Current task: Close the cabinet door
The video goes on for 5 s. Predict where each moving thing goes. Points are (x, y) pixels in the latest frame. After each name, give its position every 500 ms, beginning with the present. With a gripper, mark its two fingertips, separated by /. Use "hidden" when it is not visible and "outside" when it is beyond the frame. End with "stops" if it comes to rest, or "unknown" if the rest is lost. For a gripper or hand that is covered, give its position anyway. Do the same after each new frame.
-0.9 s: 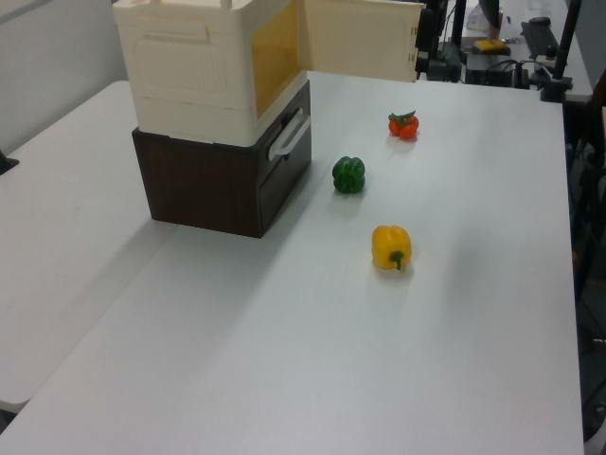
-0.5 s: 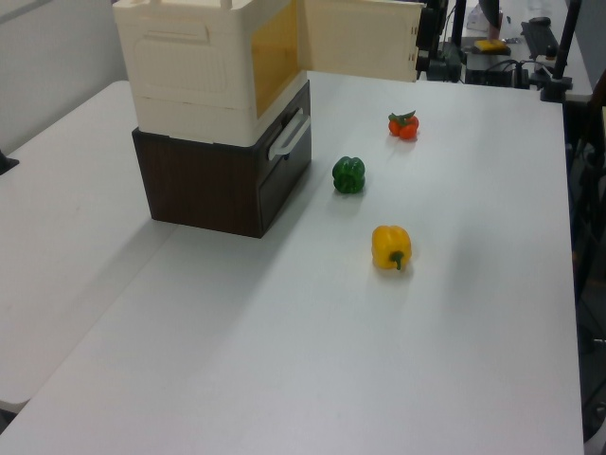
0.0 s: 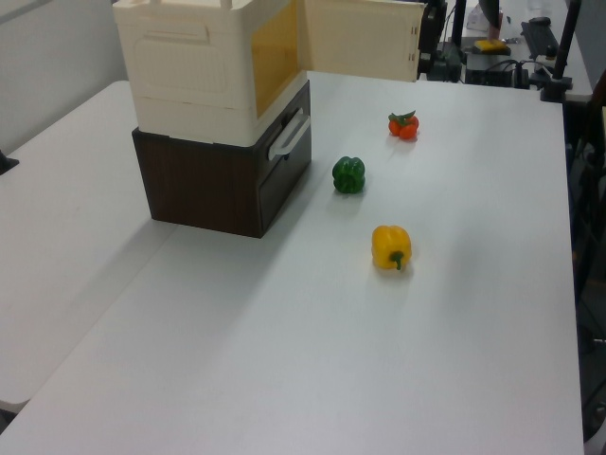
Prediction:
cream cabinet door with orange handle: (362, 37) (362, 37) (362, 37) (362, 37) (359, 39) (347, 46) (323, 53) (285, 56) (277, 55) stops
black robot gripper: (423, 73)/(426, 70) (442, 41)/(445, 38) (469, 11)/(472, 8) (431, 18)/(433, 15) (399, 31)/(402, 28) (369, 45)/(372, 42) (332, 64)/(335, 61) (293, 80)/(295, 76) (278, 78)/(280, 74) (331, 73)/(334, 69) (411, 51)/(414, 48)

